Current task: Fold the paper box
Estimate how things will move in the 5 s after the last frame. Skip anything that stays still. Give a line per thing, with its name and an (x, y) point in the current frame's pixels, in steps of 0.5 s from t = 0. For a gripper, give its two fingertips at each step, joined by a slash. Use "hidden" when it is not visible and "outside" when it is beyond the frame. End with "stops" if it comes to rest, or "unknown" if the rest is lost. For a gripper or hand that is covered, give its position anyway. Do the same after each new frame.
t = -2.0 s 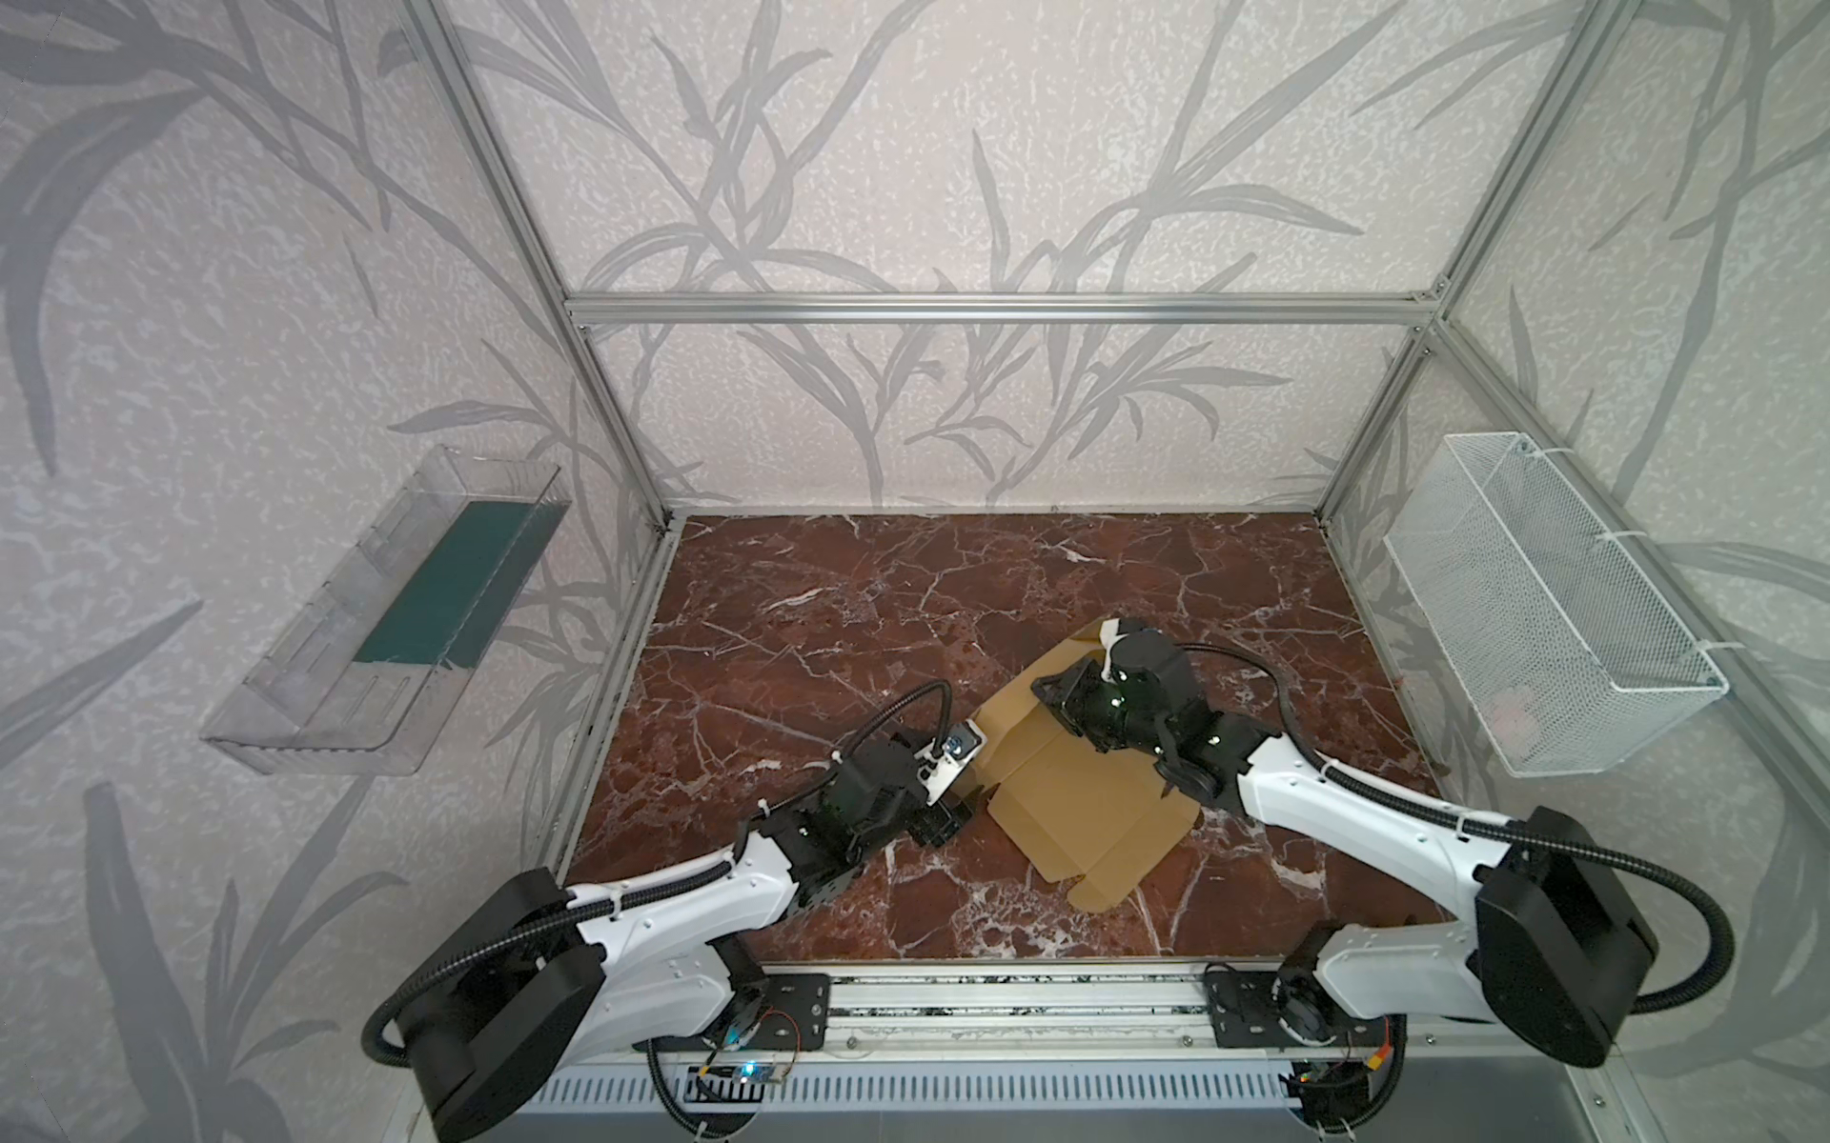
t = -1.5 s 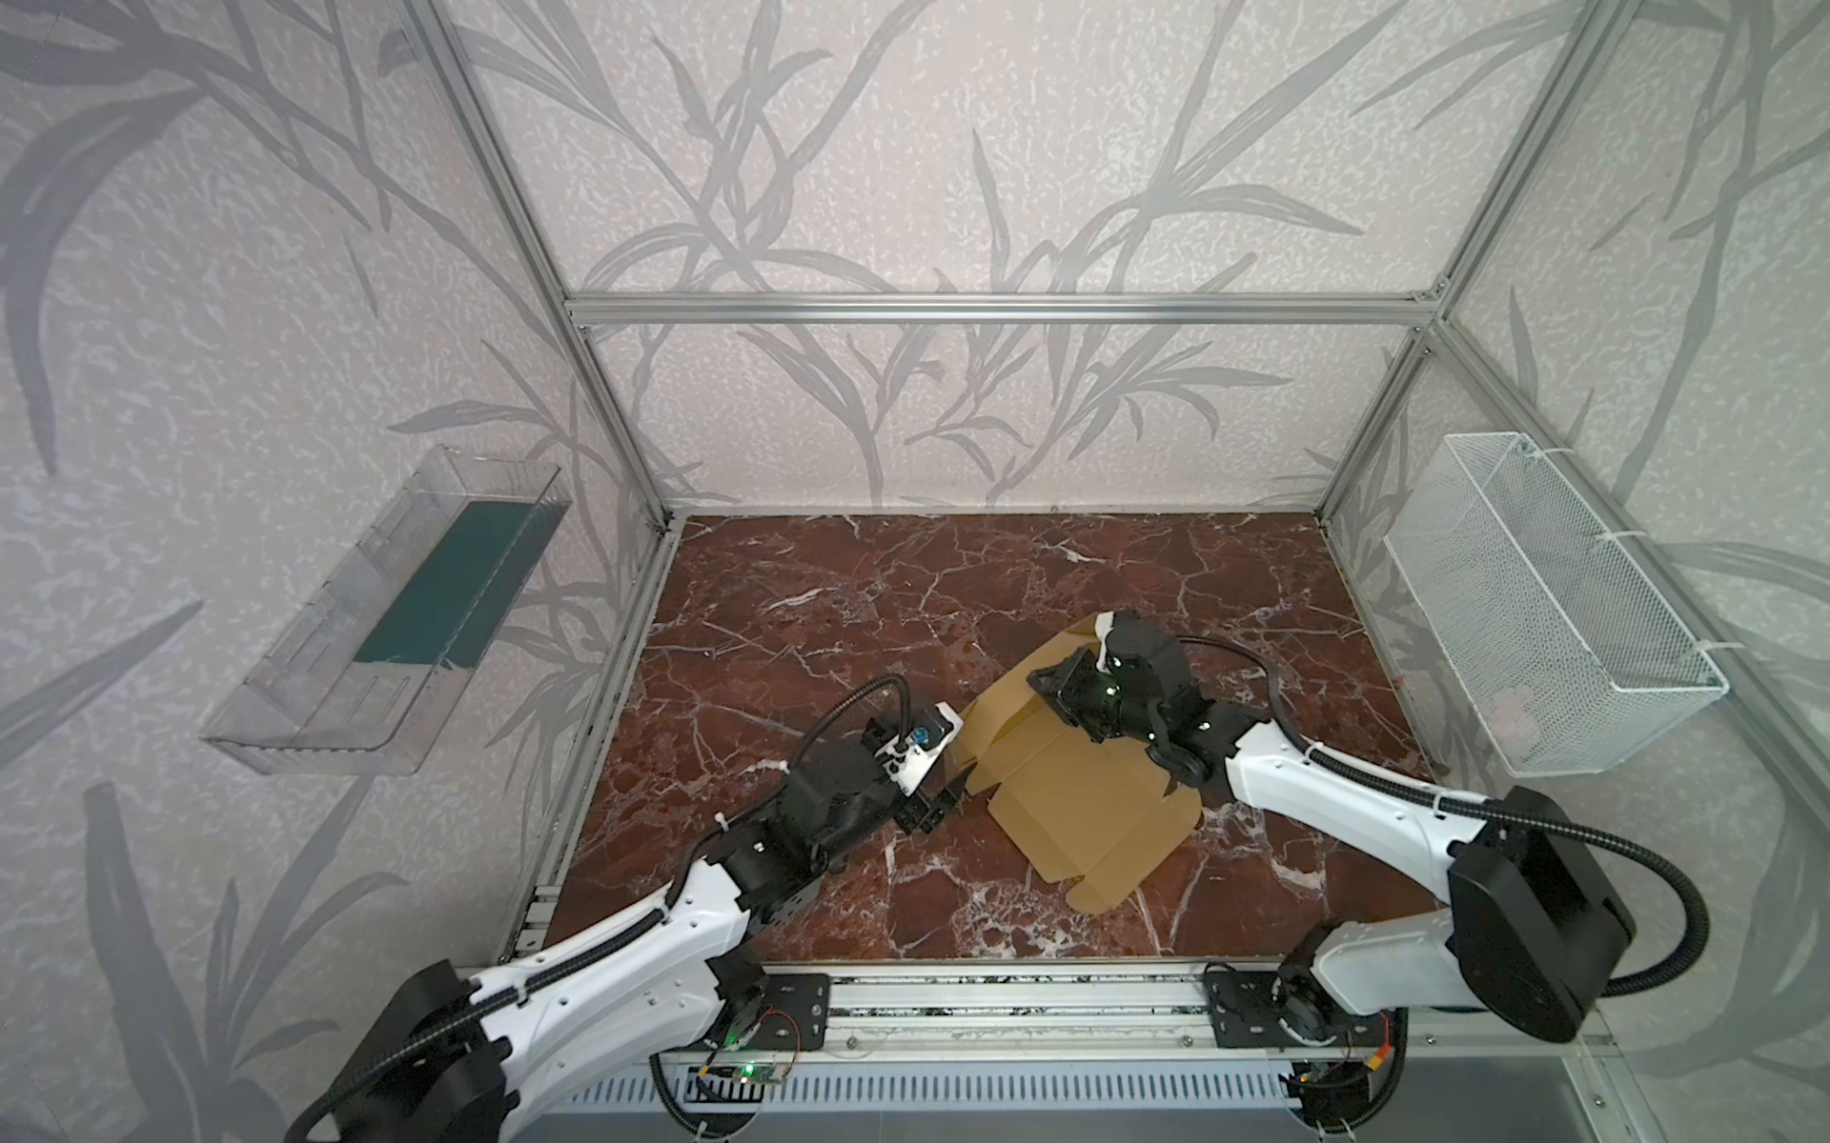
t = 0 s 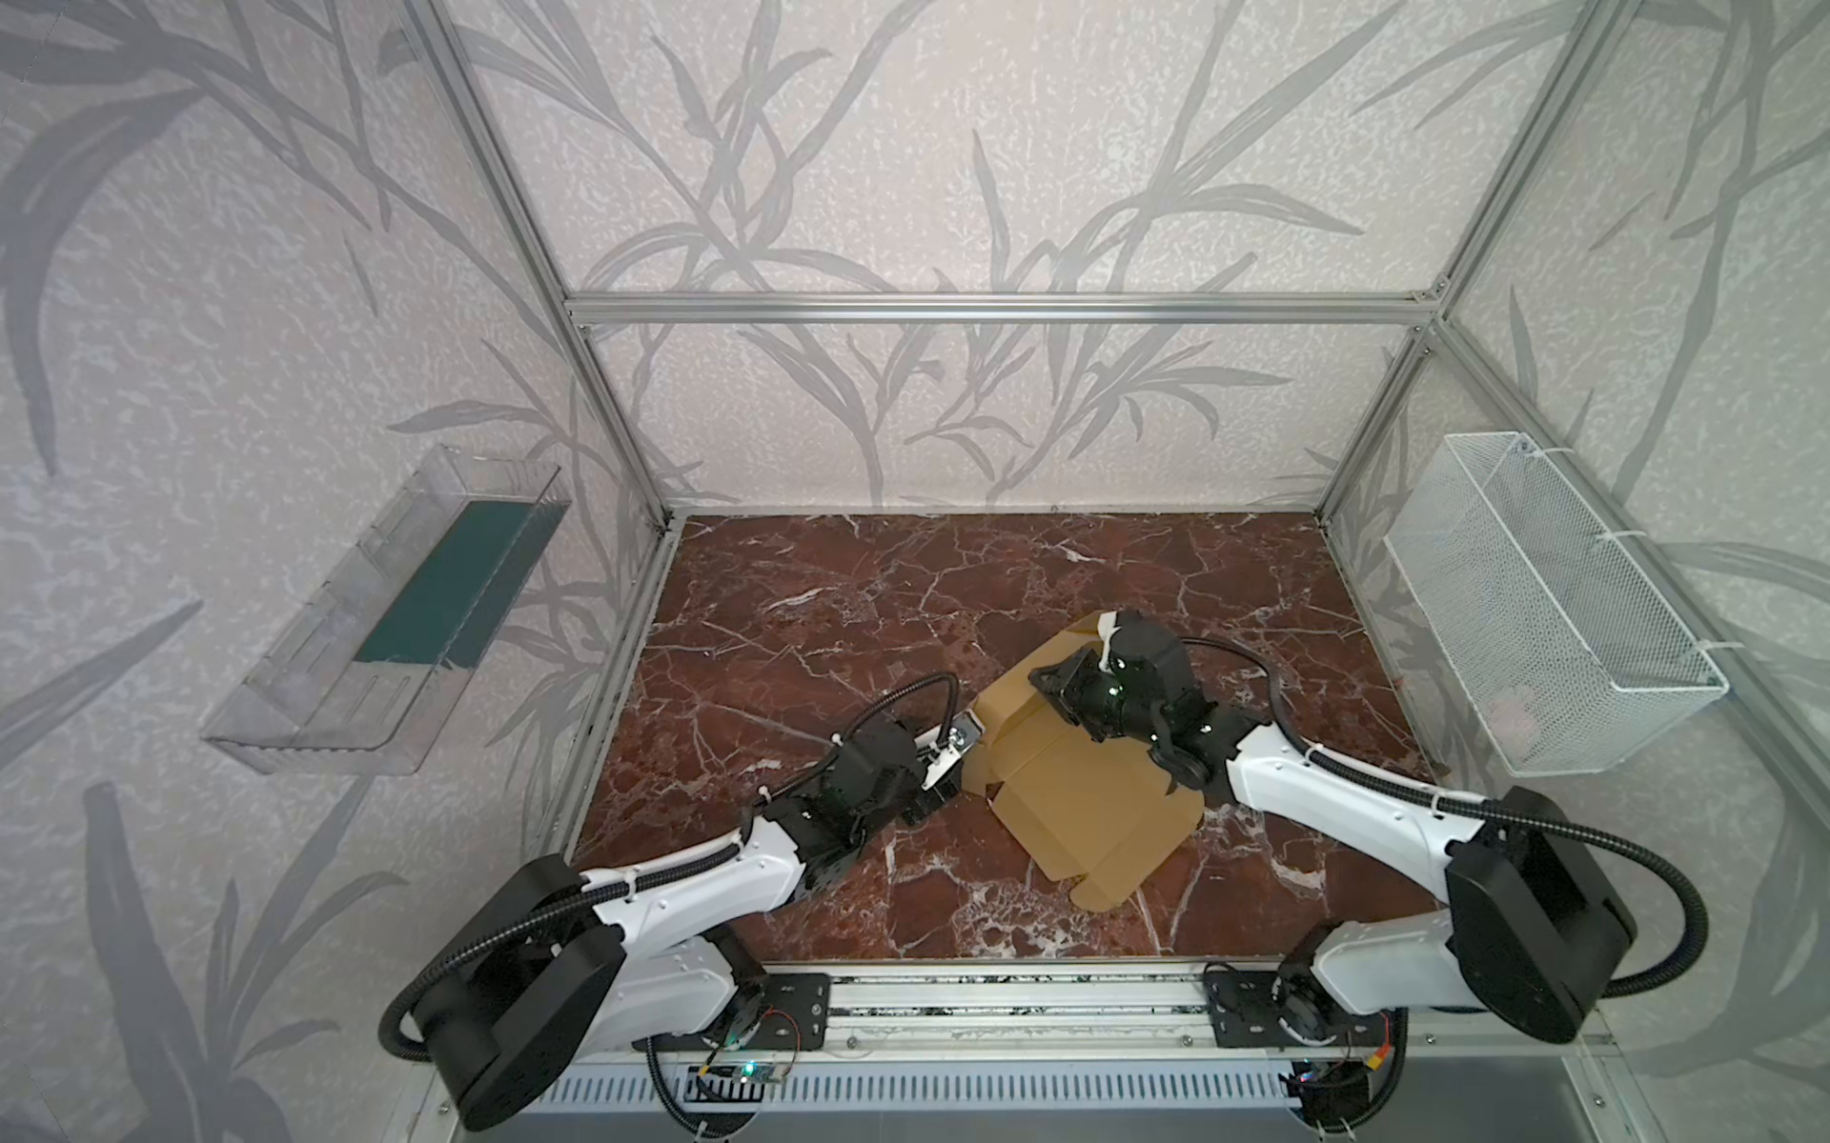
brown cardboard box: (1084, 763) (1084, 763) (1084, 763) (1092, 763) (1107, 772) (1114, 779) (1122, 787) stops
robot's left gripper: (932, 722)/(959, 761) (950, 728)/(975, 763) (959, 738)/(982, 769) (973, 742)/(992, 767) (985, 745)/(1004, 769) (1001, 749)/(1020, 773) (1008, 742)/(1030, 763) (1014, 733)/(1040, 752) stops
robot's right gripper: (1029, 676)/(1029, 676) (1029, 676)/(1029, 676) (1029, 676)/(1029, 676) (1029, 675)/(1029, 675) (1034, 678)/(1034, 678) (1045, 680)/(1045, 680) (1052, 688)/(1052, 688) (1064, 692)/(1064, 692) stops

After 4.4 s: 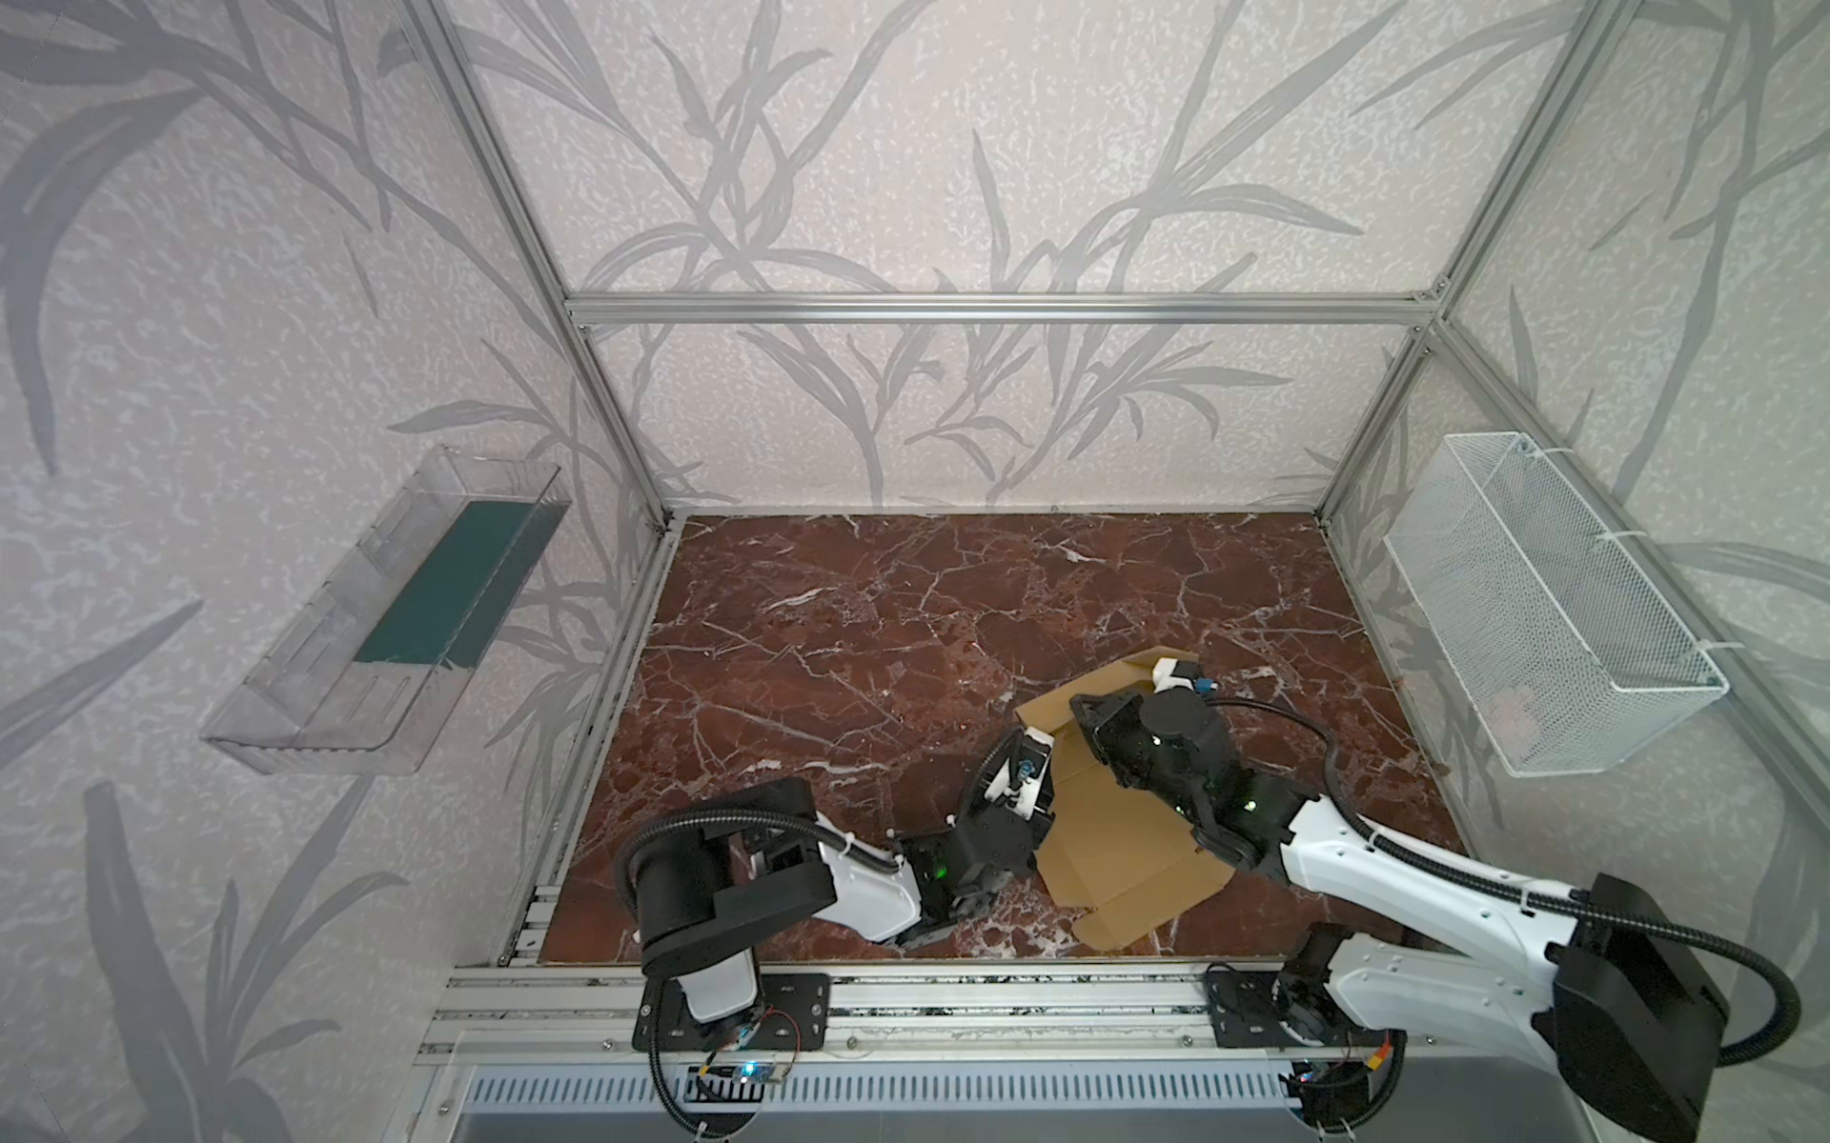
brown cardboard box: (1124, 794) (1120, 797) (1117, 799) (1108, 810) (1095, 826) (1072, 840) (1025, 857) (992, 867) (981, 875) (974, 884) (969, 888)
robot's left gripper: (1022, 743)/(1049, 757) (1022, 743)/(1045, 753) (1019, 747)/(1039, 754) (1018, 747)/(1029, 751) (1018, 744)/(1020, 744) (1000, 750)/(1000, 750) (961, 761)/(961, 761) (922, 767)/(922, 767) (907, 785)/(907, 785) stops
robot's right gripper: (1072, 700)/(1072, 700) (1073, 700)/(1073, 700) (1070, 704)/(1070, 704) (1071, 704)/(1072, 707) (1065, 703)/(1074, 720) (1061, 721)/(1080, 748) (1114, 722)/(1148, 736) (1071, 763)/(1109, 762) (1037, 767)/(1072, 766) (1023, 772)/(1055, 776) (1016, 775)/(1045, 781)

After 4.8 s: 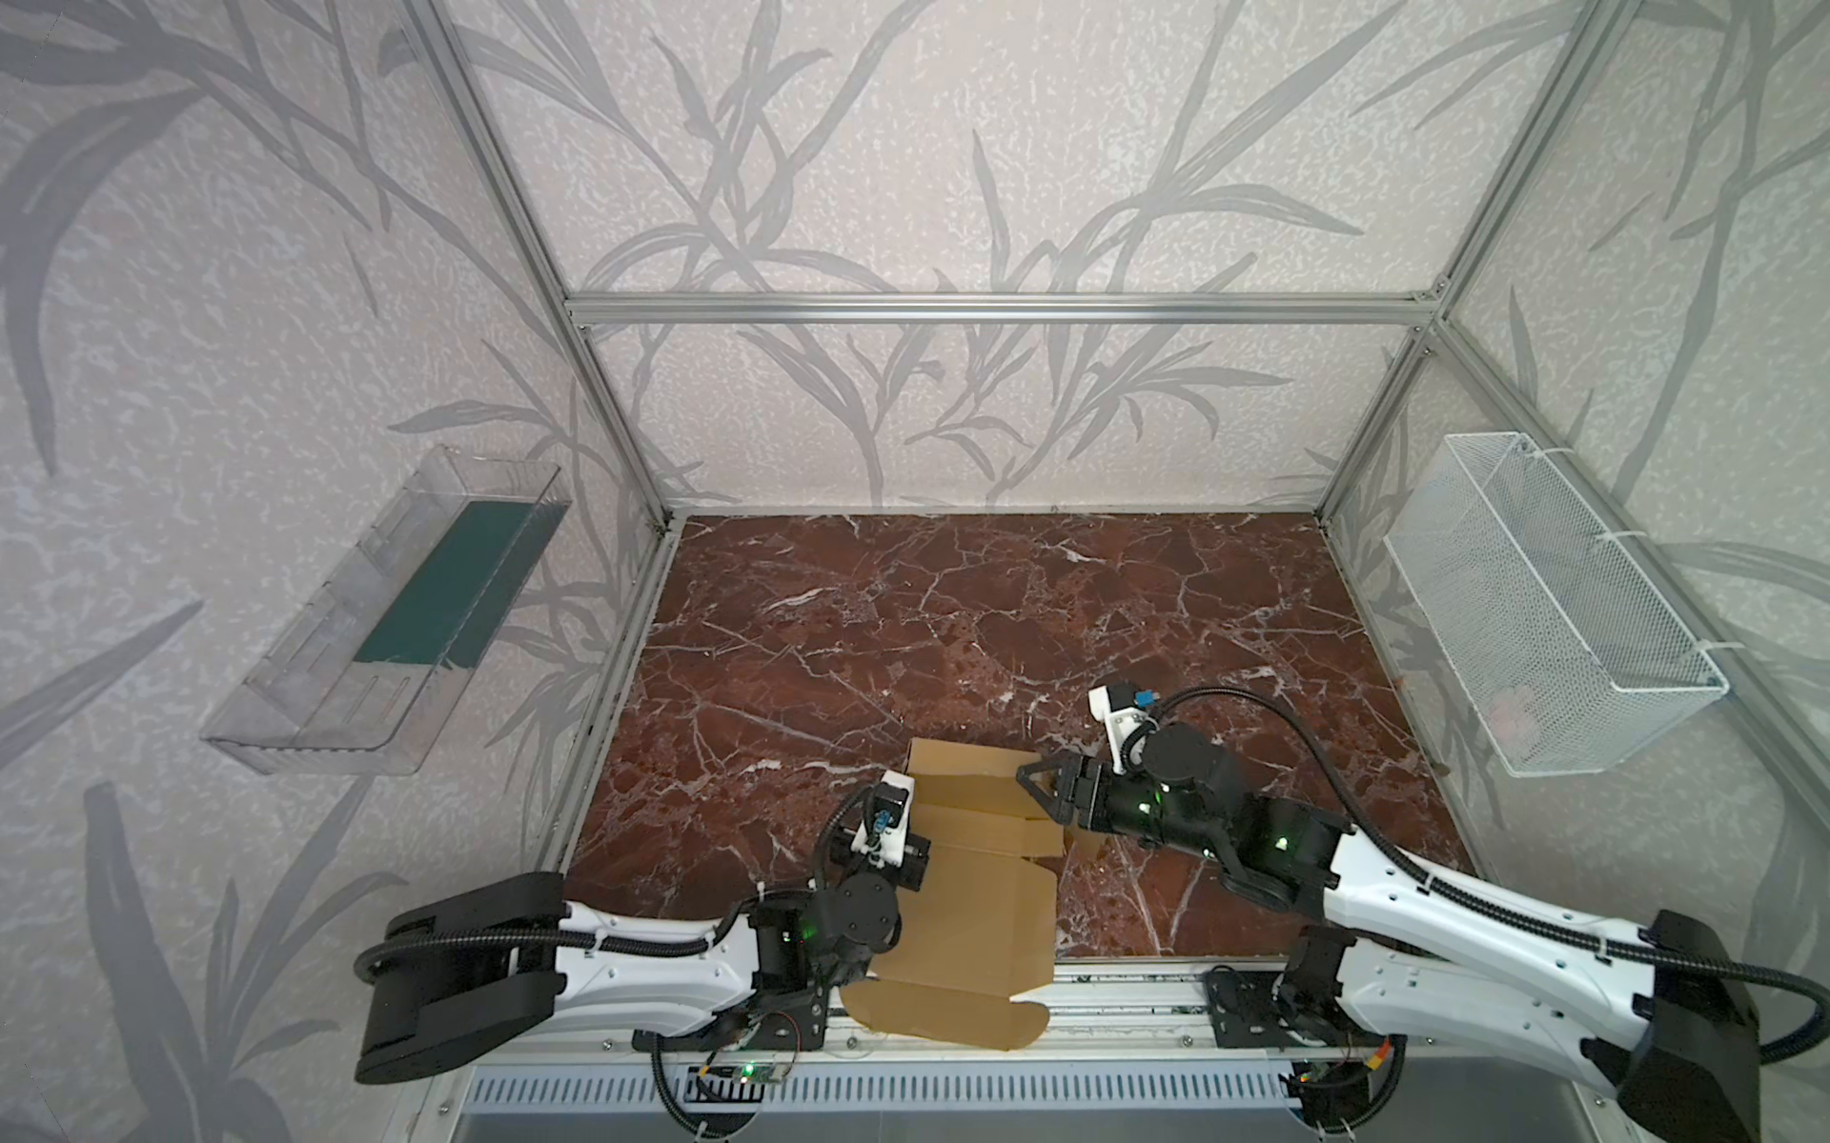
brown cardboard box: (969, 889) (969, 887) (966, 884) (964, 874) (984, 860) (995, 857) (999, 860) stops
robot's right gripper: (1018, 775)/(1048, 781) (1014, 773)/(1036, 779) (1016, 780)/(1030, 784) (1032, 781)/(1045, 786) (1059, 825)/(1076, 830) (1063, 813)/(1081, 818) (1058, 793)/(1077, 800) (1060, 795)/(1079, 803) (1102, 828)/(1121, 836) (1067, 862)/(1088, 865) (1074, 816)/(1095, 821)

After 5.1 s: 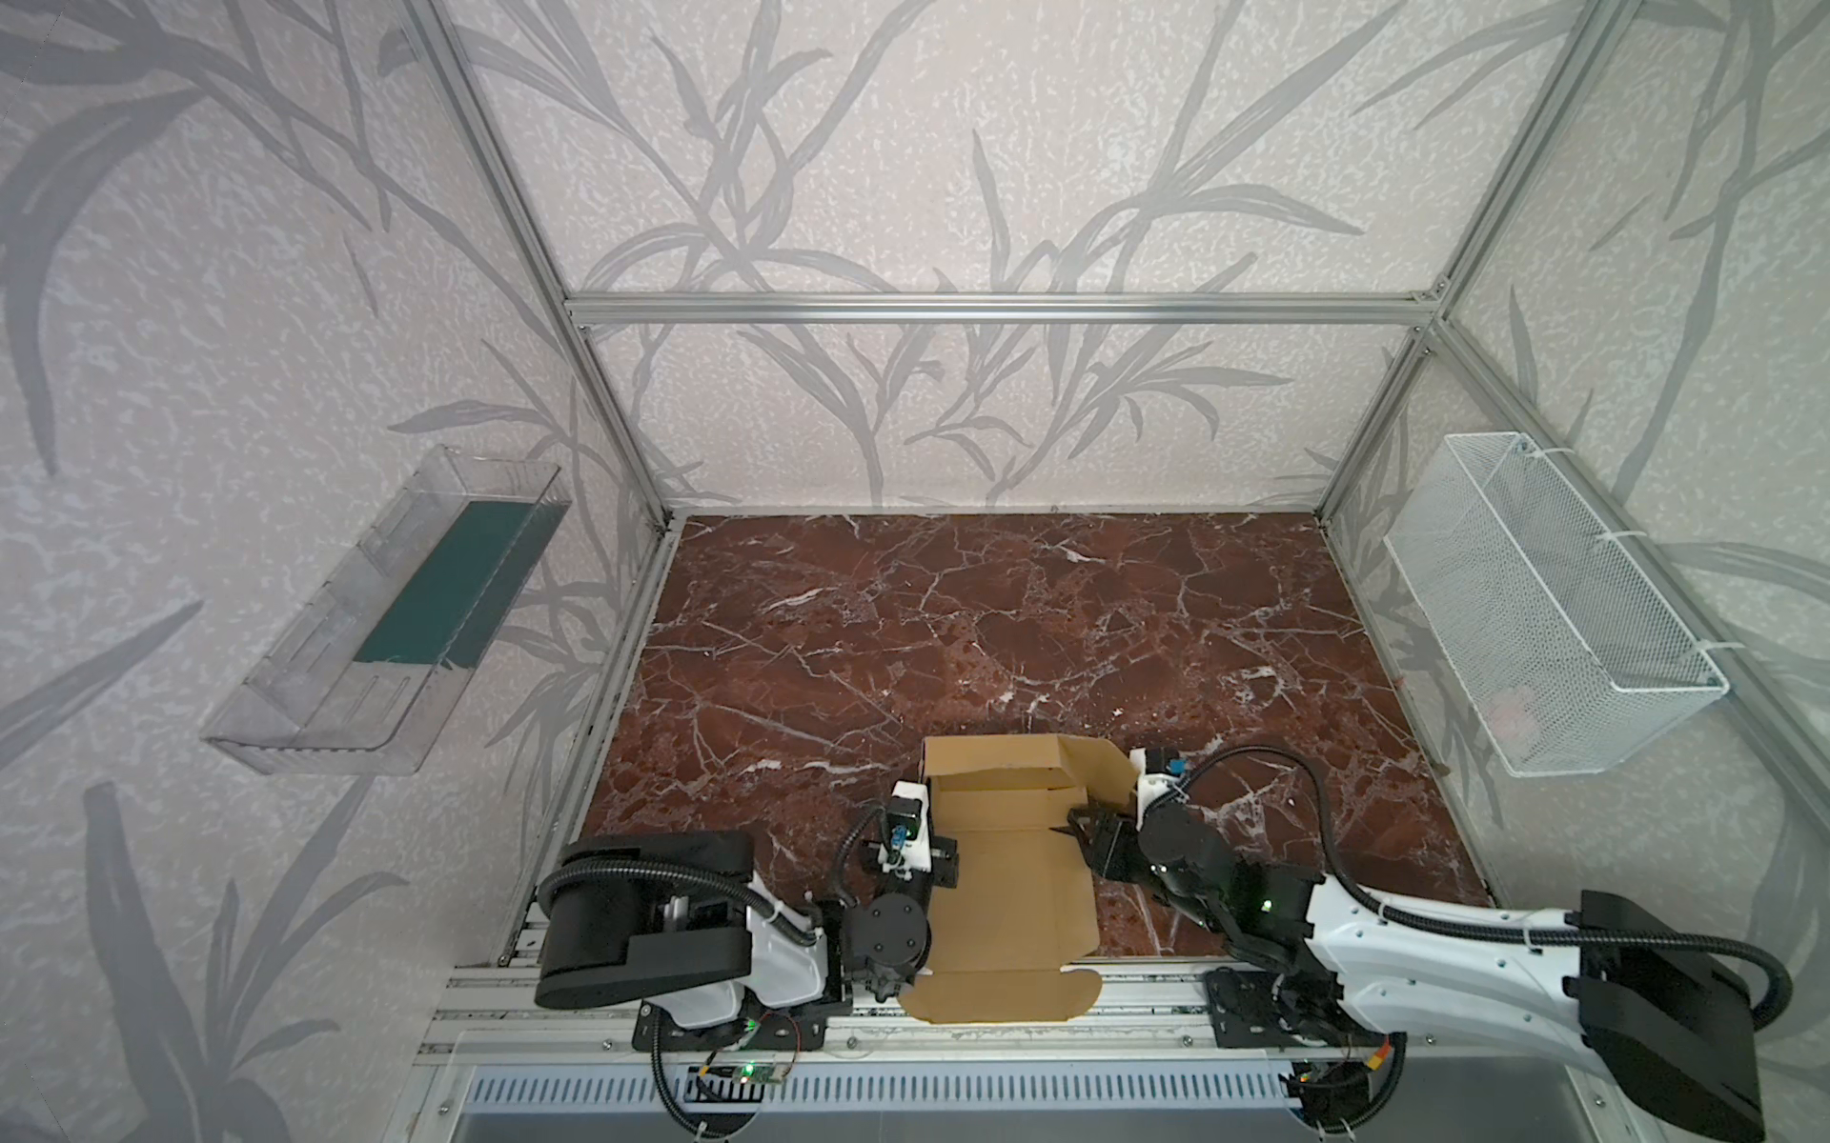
robot's right gripper: (1070, 814)/(1091, 818) (1075, 816)/(1095, 820) (1064, 812)/(1083, 816) (1049, 806)/(1066, 808) (1032, 806)/(1049, 806) (1040, 799)/(1055, 798) (1112, 794)/(1128, 794) (1141, 760)/(1164, 768) (1097, 760)/(1117, 767) (1093, 793)/(1110, 798) (1093, 793)/(1110, 797)

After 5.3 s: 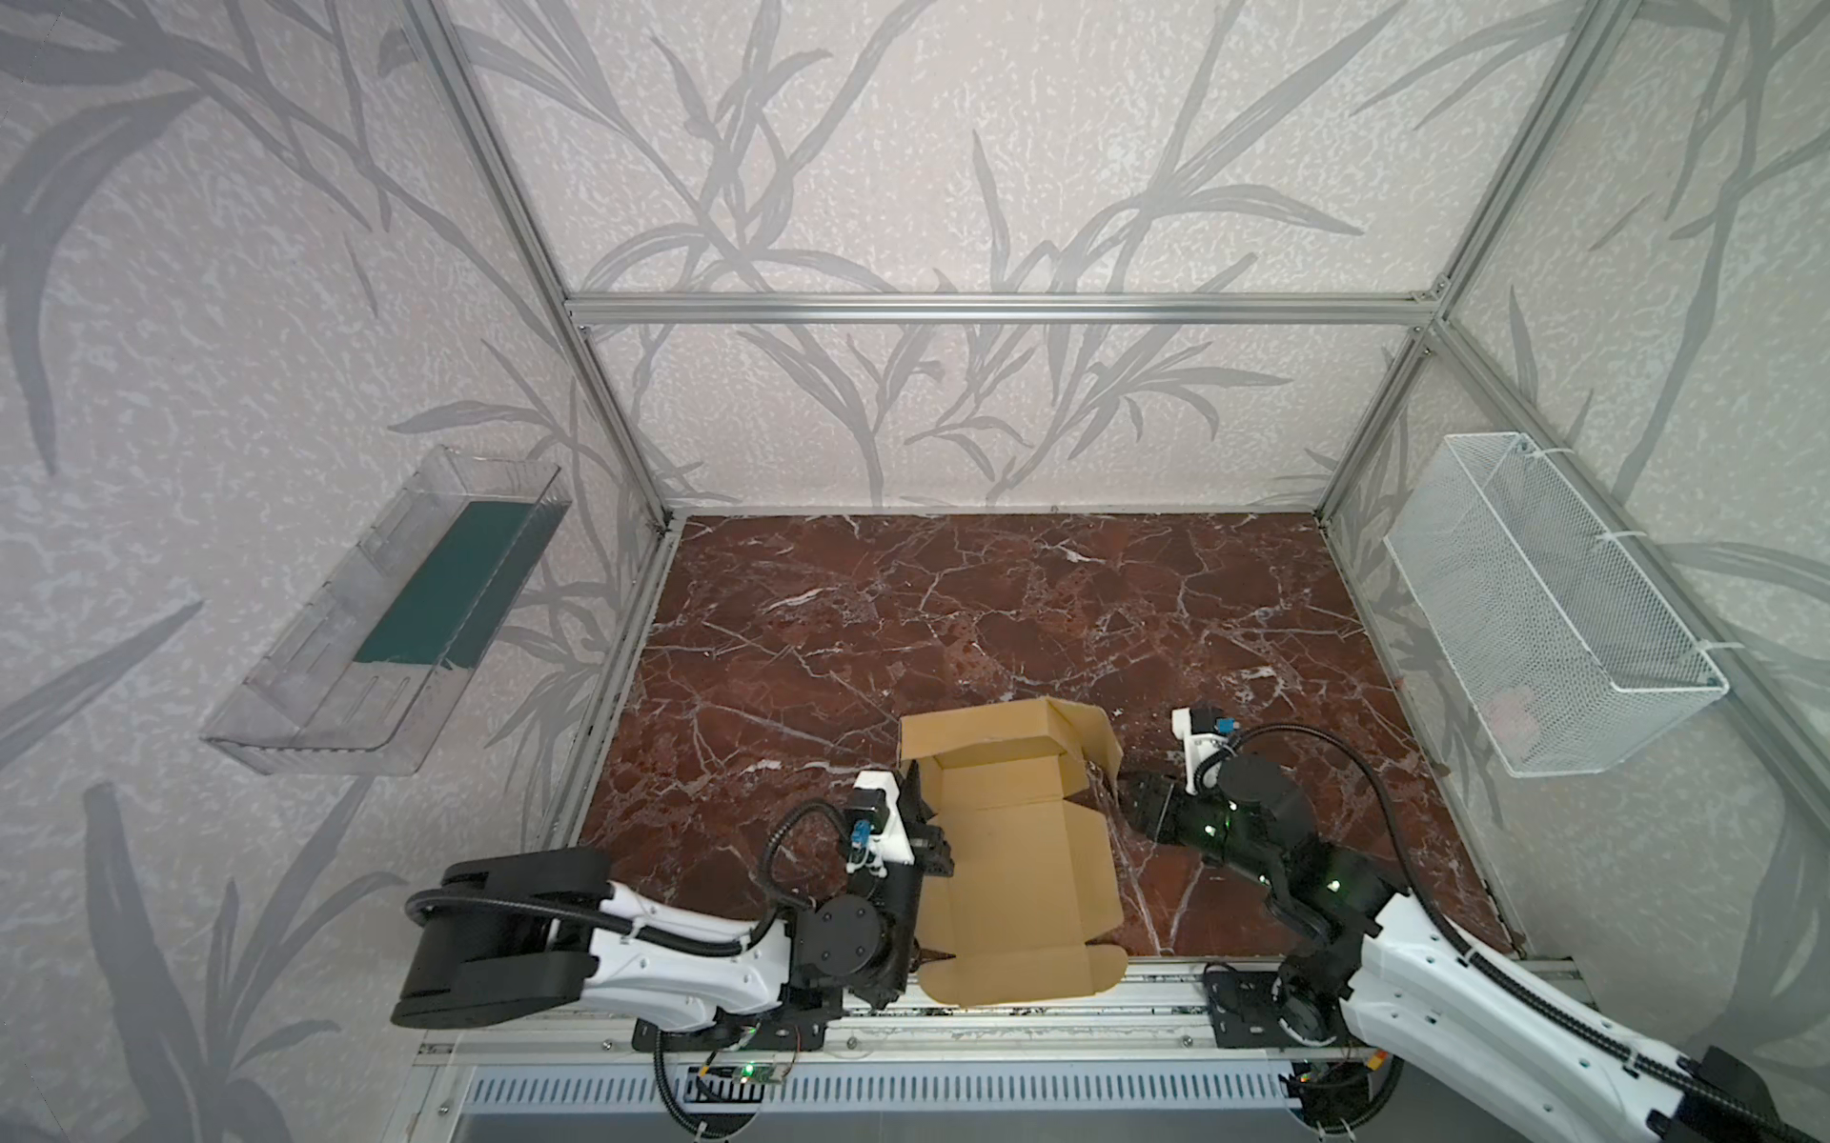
brown cardboard box: (1009, 849) (972, 832) (975, 846) (973, 854) (974, 857) (983, 868) (998, 872) (1015, 874) (1021, 874) stops
robot's left gripper: (917, 763)/(918, 763) (875, 748)/(875, 748) (885, 756)/(886, 756) (891, 760)/(891, 760) (894, 761)/(894, 761) (908, 771)/(909, 771) (921, 781)/(921, 781) (938, 785)/(938, 785) (942, 787)/(942, 787) stops
robot's right gripper: (1103, 779)/(1122, 782) (1111, 749)/(1133, 748) (1088, 733)/(1109, 730) (1060, 757)/(1078, 752) (1049, 777)/(1066, 771) (1048, 795)/(1067, 788) (1043, 795)/(1063, 786) (1044, 794)/(1064, 784) (1057, 798)/(1079, 789) stops

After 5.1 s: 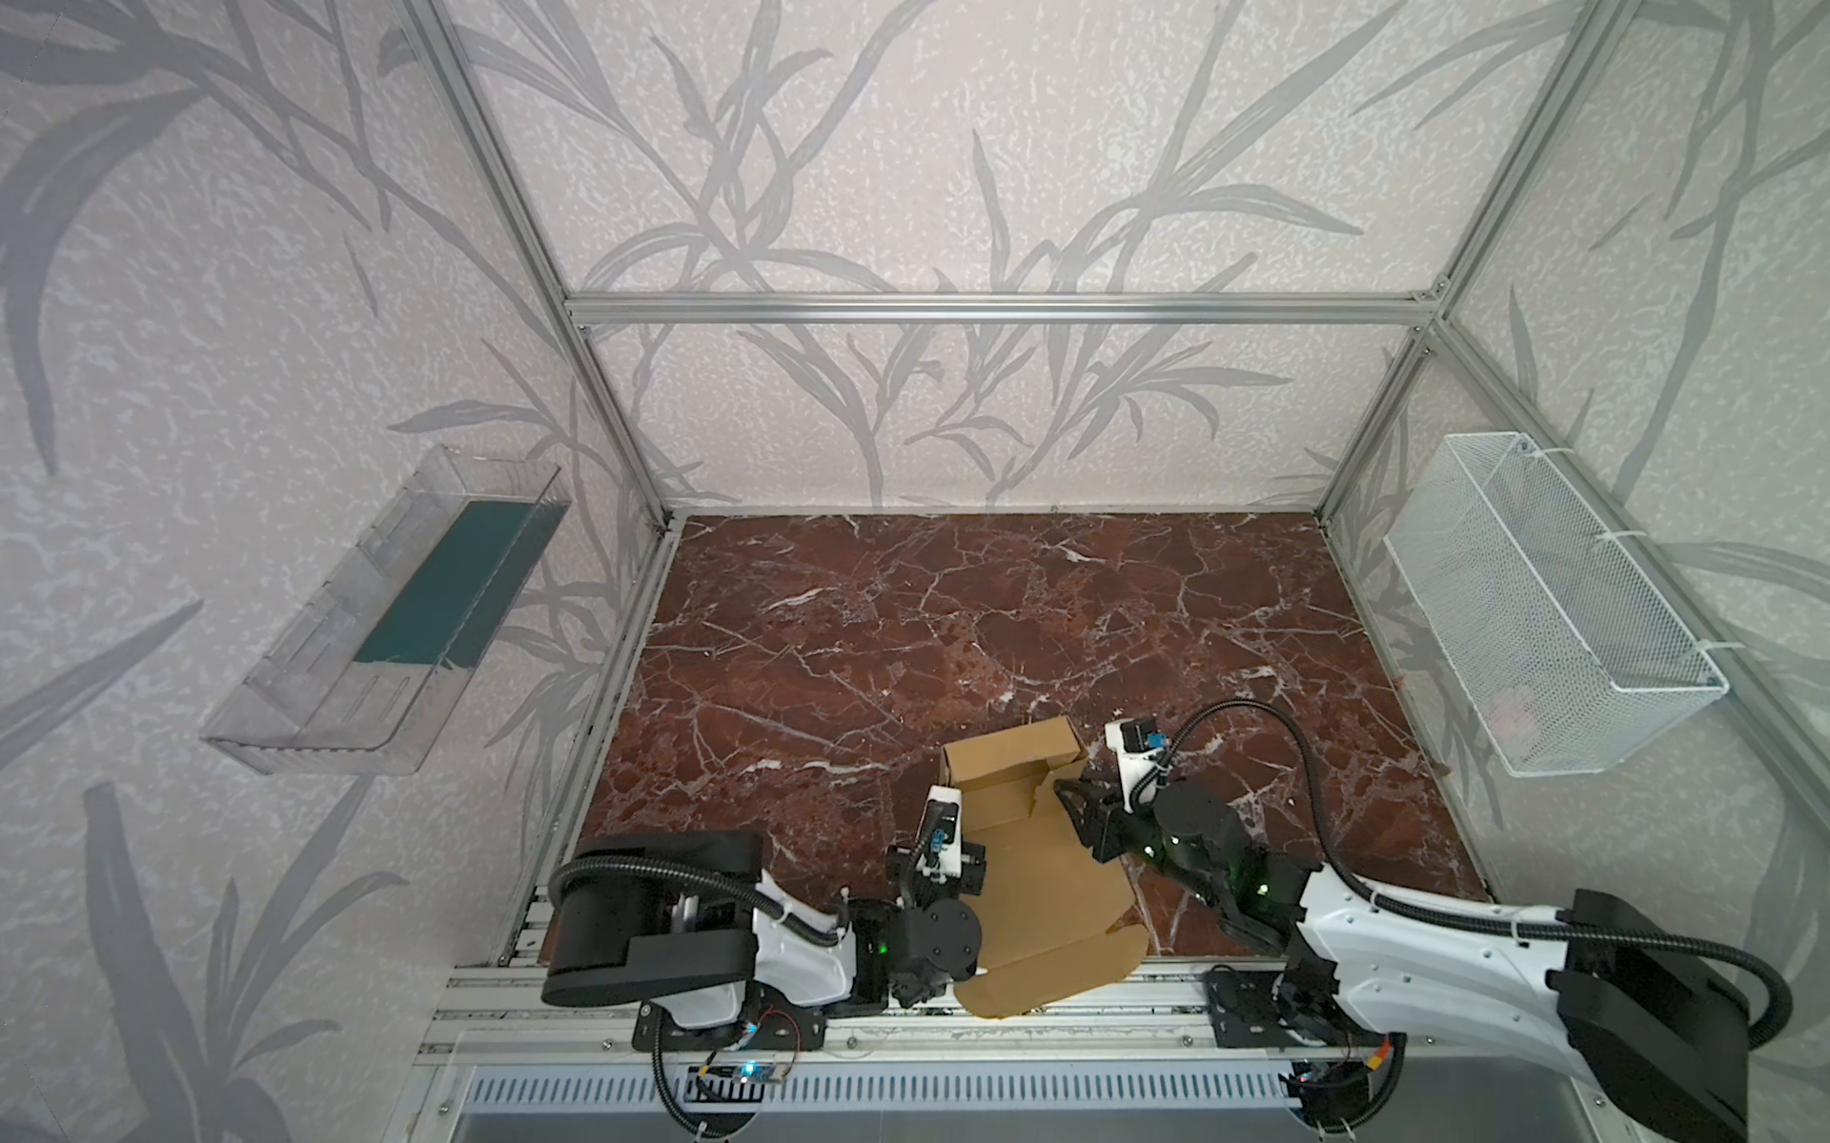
robot's right gripper: (1057, 785)/(1078, 777) (1065, 776)/(1087, 770) (1073, 778)/(1095, 771) (1066, 791)/(1086, 784) (1060, 786)/(1076, 780) (1071, 779)/(1088, 773) (1079, 767)/(1096, 761) (1065, 735)/(1083, 728) (1064, 747)/(1083, 739) (1058, 754)/(1078, 746) (1117, 749)/(1142, 742)

